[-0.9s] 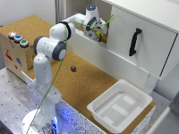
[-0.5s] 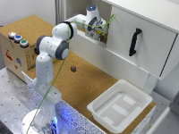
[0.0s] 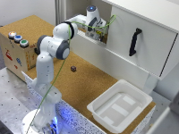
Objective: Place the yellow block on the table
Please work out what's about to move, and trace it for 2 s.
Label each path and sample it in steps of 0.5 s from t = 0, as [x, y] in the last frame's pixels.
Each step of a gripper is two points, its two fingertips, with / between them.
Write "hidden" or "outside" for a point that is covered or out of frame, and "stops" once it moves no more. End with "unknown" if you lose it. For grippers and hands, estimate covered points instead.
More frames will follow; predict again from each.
yellow block: [99, 33] [98, 32] [93, 37] [86, 48] [81, 59]
gripper: [102, 33]/[96, 31] [100, 31]/[98, 30] [96, 34]/[93, 32] [89, 46]/[87, 44] [84, 57]/[81, 56]

